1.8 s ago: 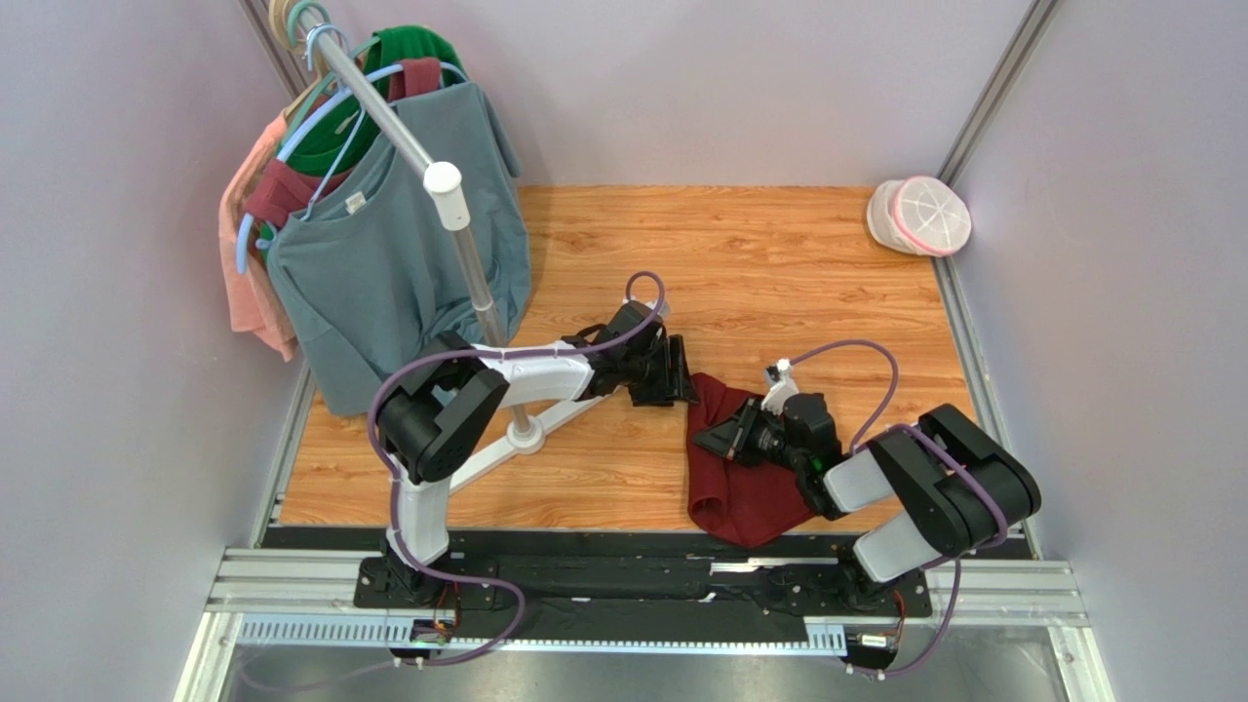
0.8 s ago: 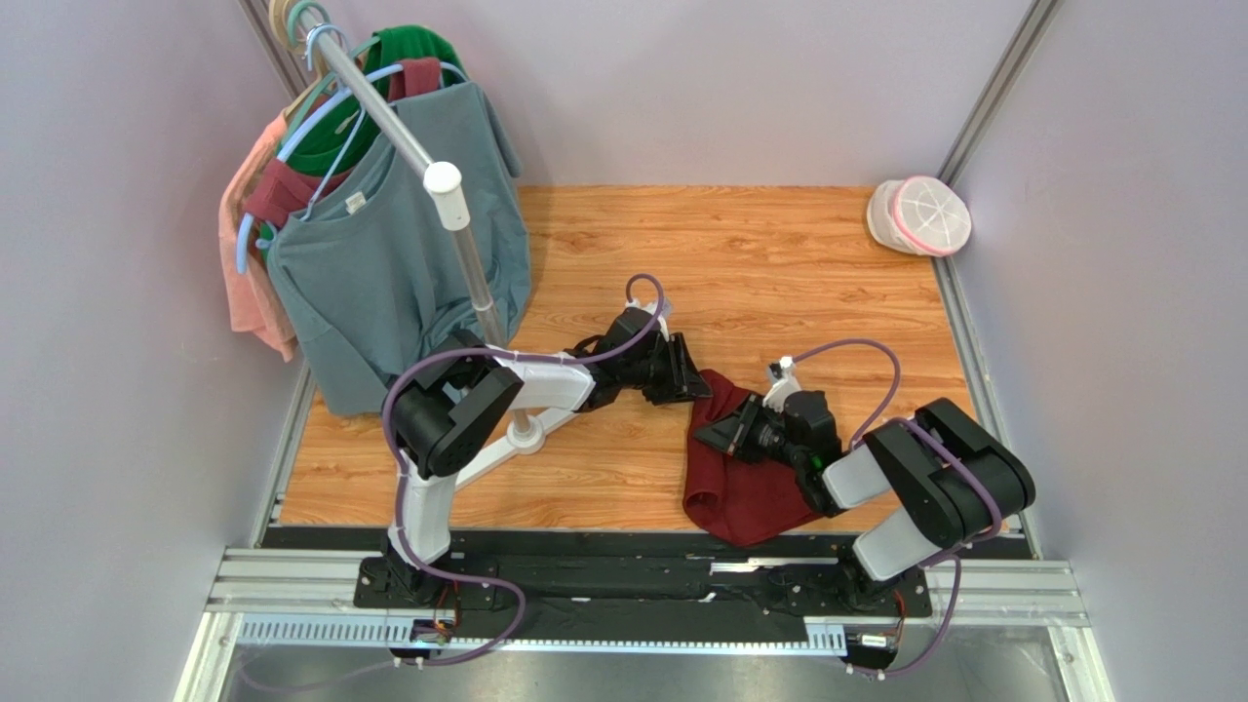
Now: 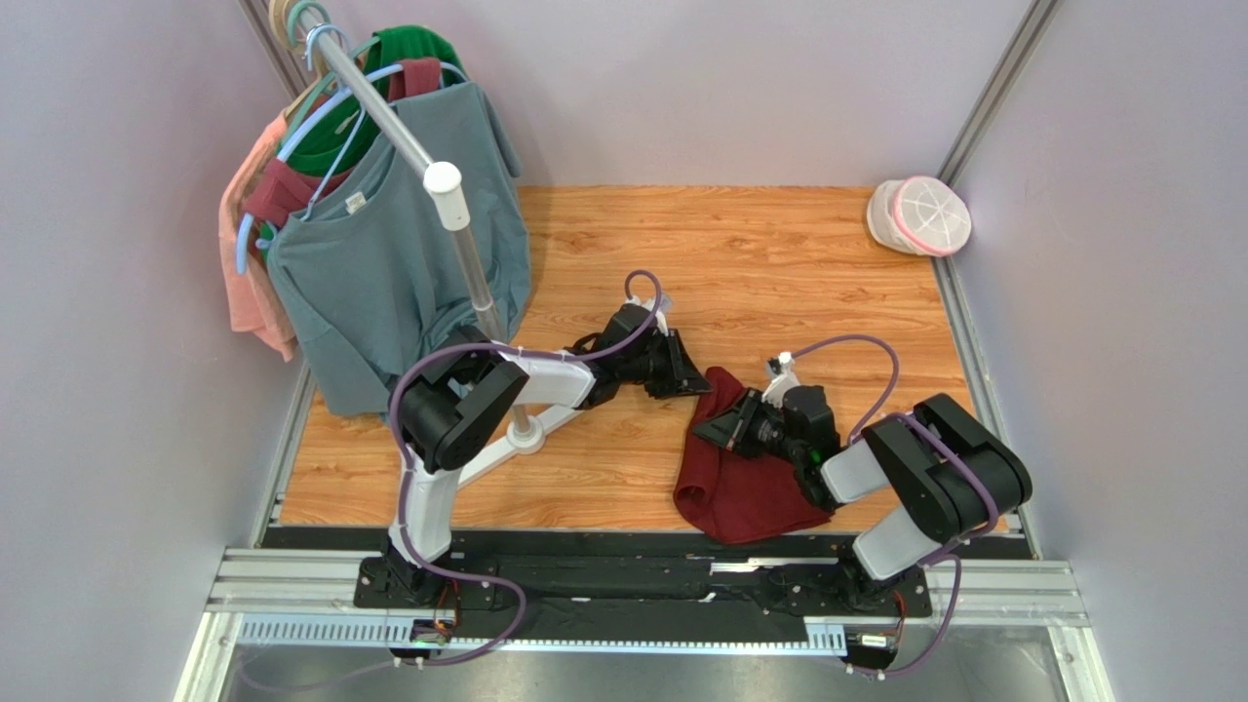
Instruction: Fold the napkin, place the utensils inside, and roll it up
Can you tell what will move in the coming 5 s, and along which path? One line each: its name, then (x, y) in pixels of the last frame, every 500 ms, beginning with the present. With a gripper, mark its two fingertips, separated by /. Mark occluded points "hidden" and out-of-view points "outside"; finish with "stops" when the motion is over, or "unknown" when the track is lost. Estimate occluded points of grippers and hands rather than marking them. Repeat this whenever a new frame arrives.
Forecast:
dark red napkin: (745, 468) (739, 472) (732, 476) (729, 478) (726, 478) (722, 478) (730, 463) (735, 456) (735, 454) (737, 454) (745, 454)
robot's left gripper: (708, 391)/(711, 390) (705, 392)/(707, 392) (699, 399)/(700, 399) (701, 399)/(701, 399) (700, 400)/(700, 400) (699, 399)/(699, 399) (662, 383)/(703, 390) (638, 419)/(672, 435) (663, 445)/(693, 470) (672, 457)/(678, 463) (673, 455)/(673, 455)

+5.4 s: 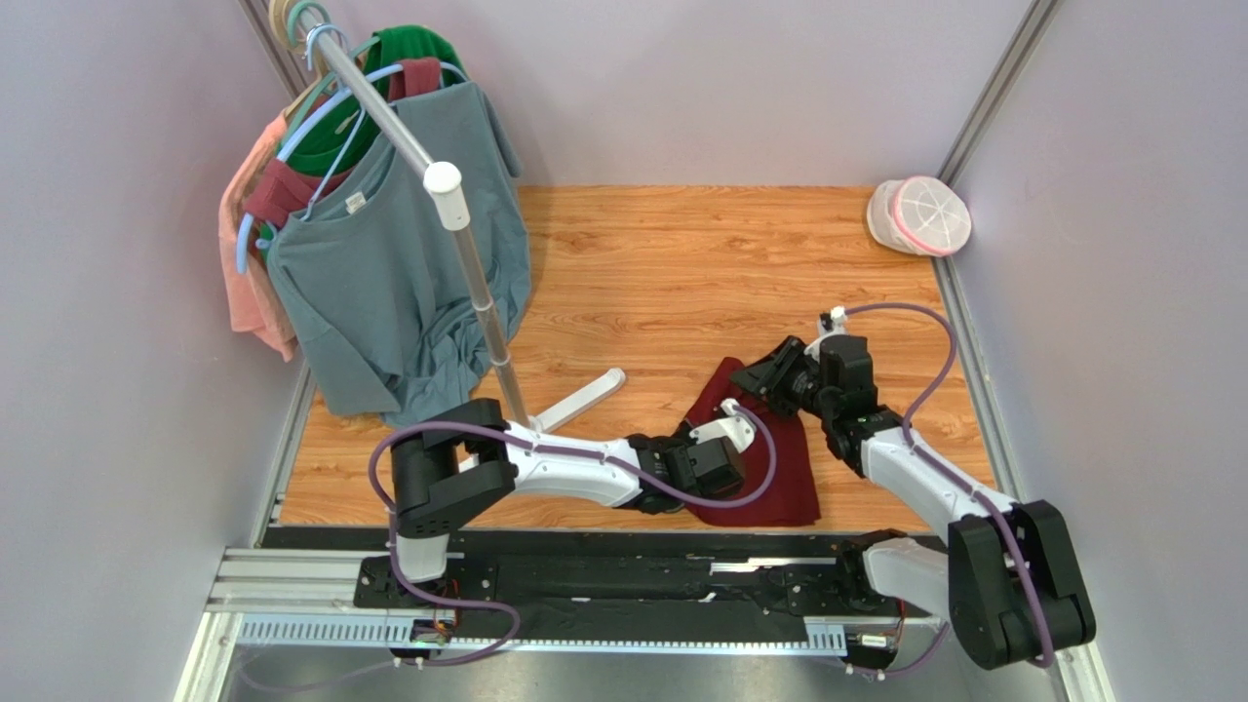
robot's left gripper: (671, 455)/(671, 455) (672, 457)/(672, 457) (677, 465)/(677, 465) (683, 471)/(683, 471) (682, 471)/(682, 471) (680, 457)/(695, 485) (667, 485)/(690, 528) (664, 450)/(689, 469) (683, 465)/(698, 470) (700, 471)/(704, 472) (714, 477)/(718, 478)
robot's right gripper: (730, 376)/(739, 383) (712, 362)/(719, 369) (718, 378)/(725, 384) (730, 387)/(739, 393) (724, 376)/(732, 382) (719, 400)/(727, 406) stops

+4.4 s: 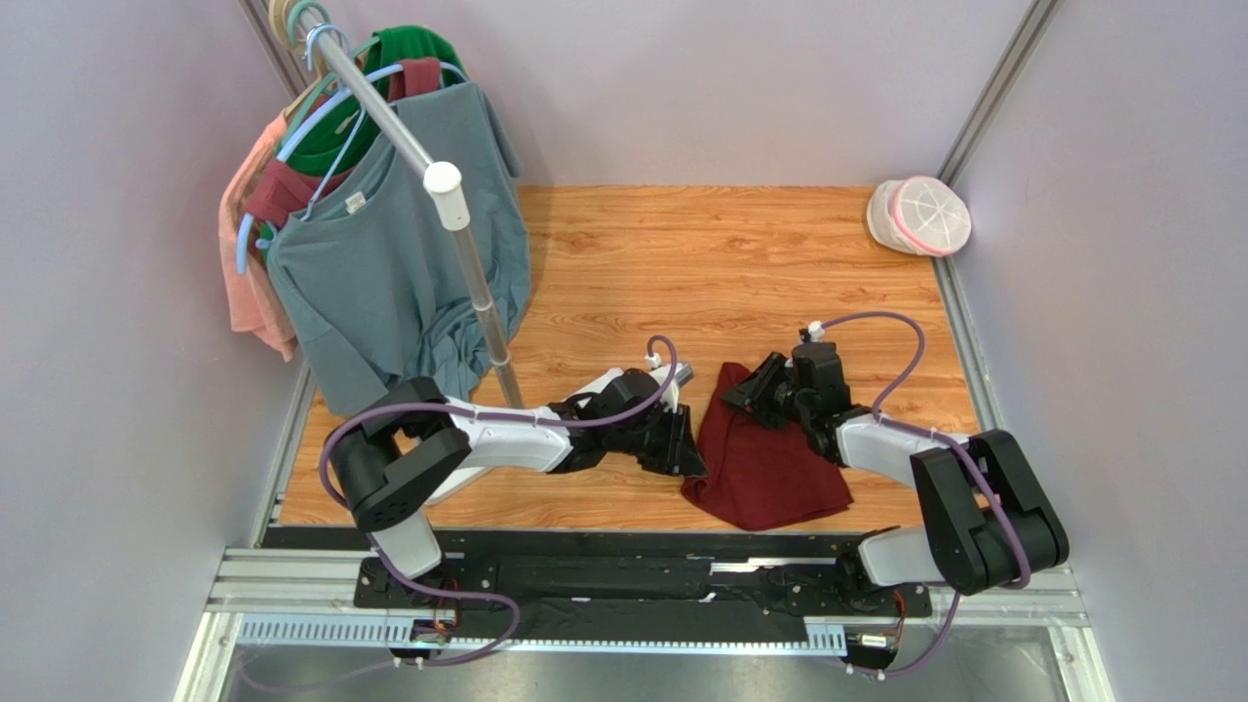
dark red napkin: (766, 454) (768, 452) (766, 450) (762, 450) (761, 450) (763, 449) (766, 447) (760, 444) (740, 439) stops
robot's left gripper: (699, 469)/(705, 470) (711, 475)/(715, 476) (711, 480)/(720, 482) (690, 472)/(714, 477) (674, 451)/(701, 454) (686, 465)/(710, 465) (704, 467)/(709, 467) (704, 464)/(704, 464) (661, 439)/(661, 439) (666, 449)/(666, 449) (670, 452)/(670, 452)

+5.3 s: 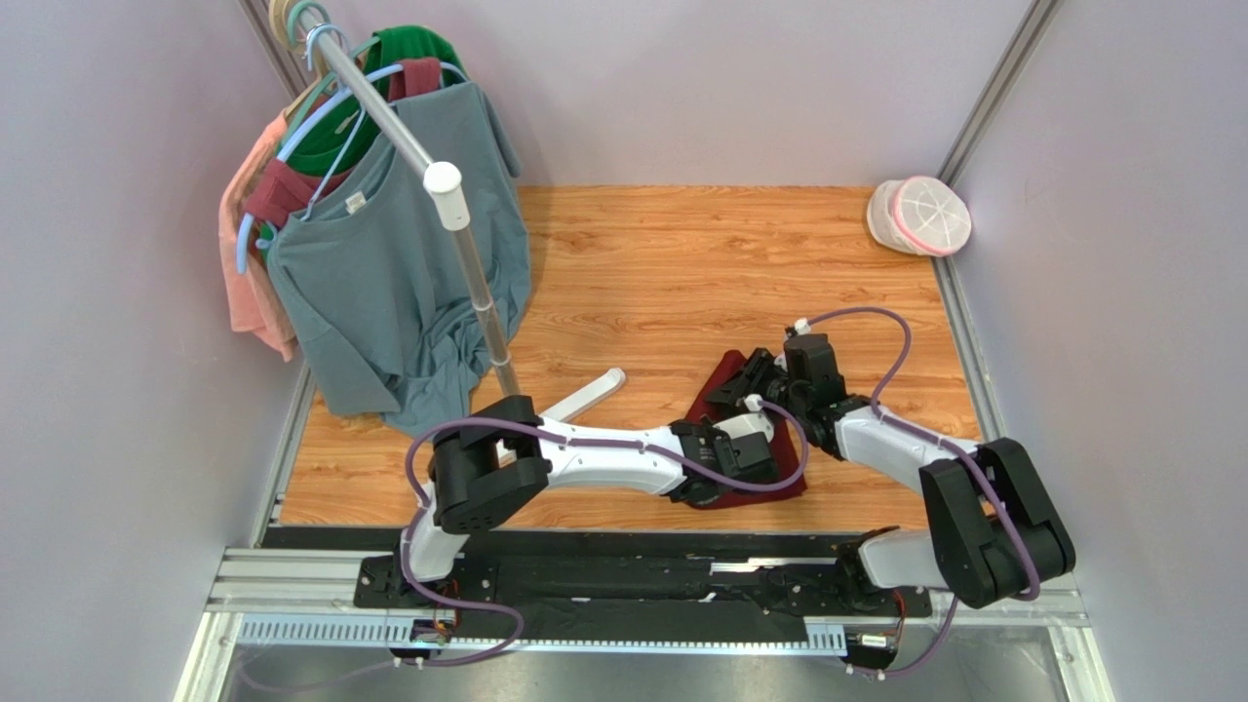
robot's left gripper: (675, 455)/(675, 455) (678, 460)/(678, 460) (685, 449)/(708, 479) (678, 439)/(700, 455) (682, 449)/(693, 453) (692, 462)/(701, 464) (702, 471)/(711, 474) (703, 474)/(726, 483) (662, 455)/(692, 465) (662, 468)/(687, 466) (682, 476)/(693, 472)

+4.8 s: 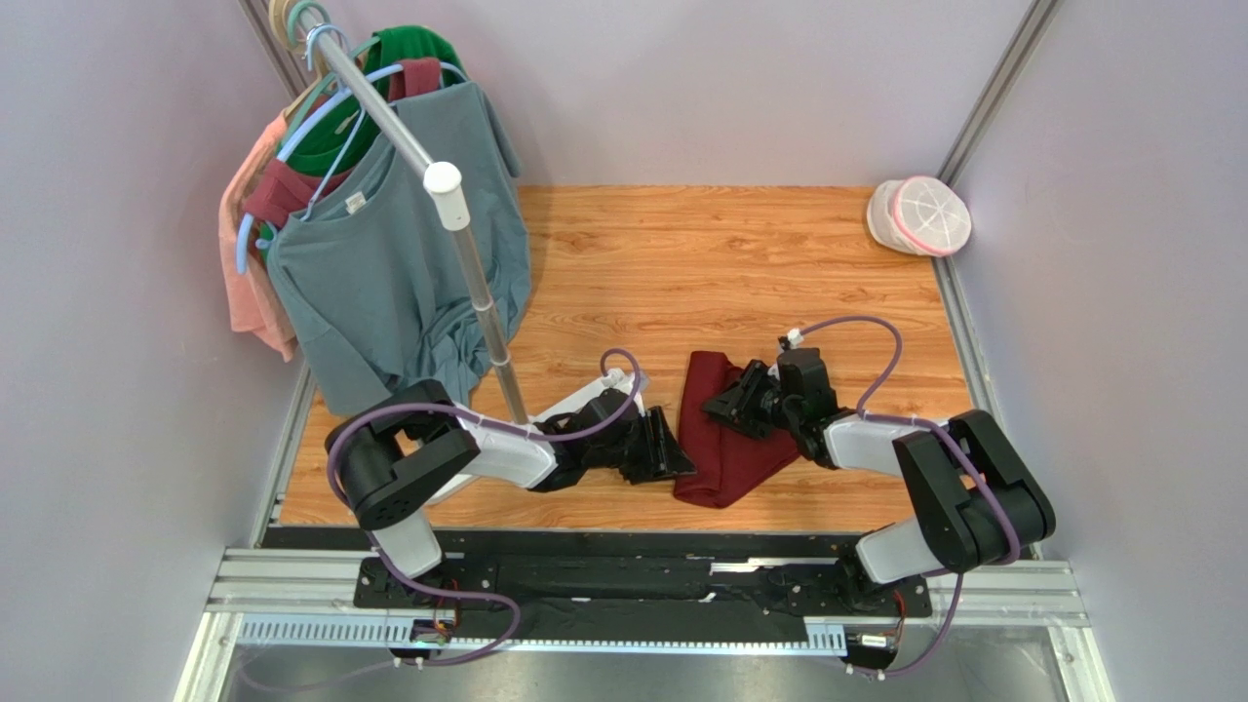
dark red napkin: (729, 431) (731, 431) (736, 430) (735, 430) (720, 425) (694, 426) stops
robot's left gripper: (678, 473)/(694, 468) (691, 476)/(694, 475) (696, 476)/(701, 474) (694, 476)/(702, 474) (666, 473)/(690, 469) (634, 451)/(661, 448) (636, 410)/(666, 409) (650, 407)/(670, 406) stops
robot's right gripper: (704, 405)/(714, 414) (706, 405)/(718, 415) (691, 388)/(717, 390) (690, 424)/(717, 421) (690, 415)/(695, 415) (661, 423)/(665, 423) (666, 427)/(670, 428) (669, 428)/(672, 429) (667, 412)/(687, 410) (685, 446)/(717, 439) (658, 467)/(691, 453)

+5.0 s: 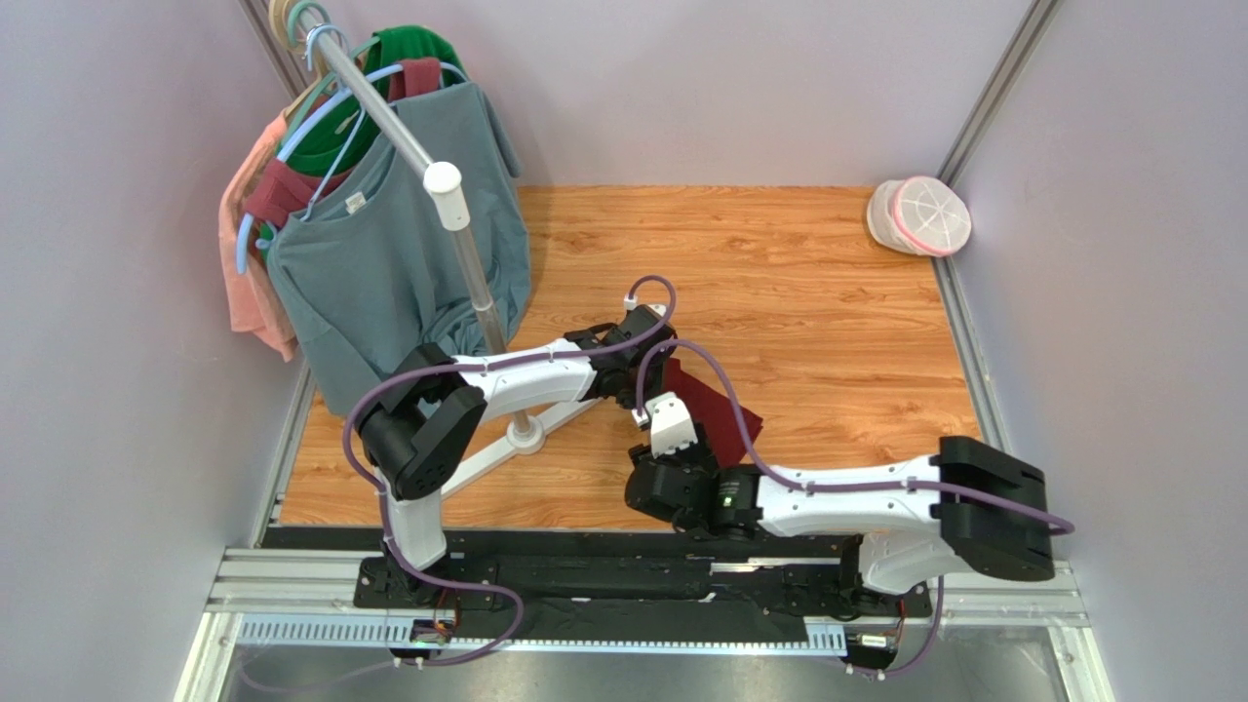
dark red napkin: (700, 427) (700, 427) (704, 427) (713, 413) (721, 403) stops
robot's left gripper: (659, 407)/(661, 407) (660, 407)/(661, 407) (645, 398)/(674, 398) (646, 378)/(677, 377) (651, 386)/(681, 385) (667, 374)/(697, 373) stops
robot's right gripper: (658, 468)/(690, 454) (658, 471)/(687, 457) (688, 462)/(695, 459) (701, 447)/(706, 447) (710, 435)/(713, 436) (712, 433)/(715, 435) (712, 432)/(716, 435) (715, 393)/(739, 395) (691, 424)/(721, 414) stops

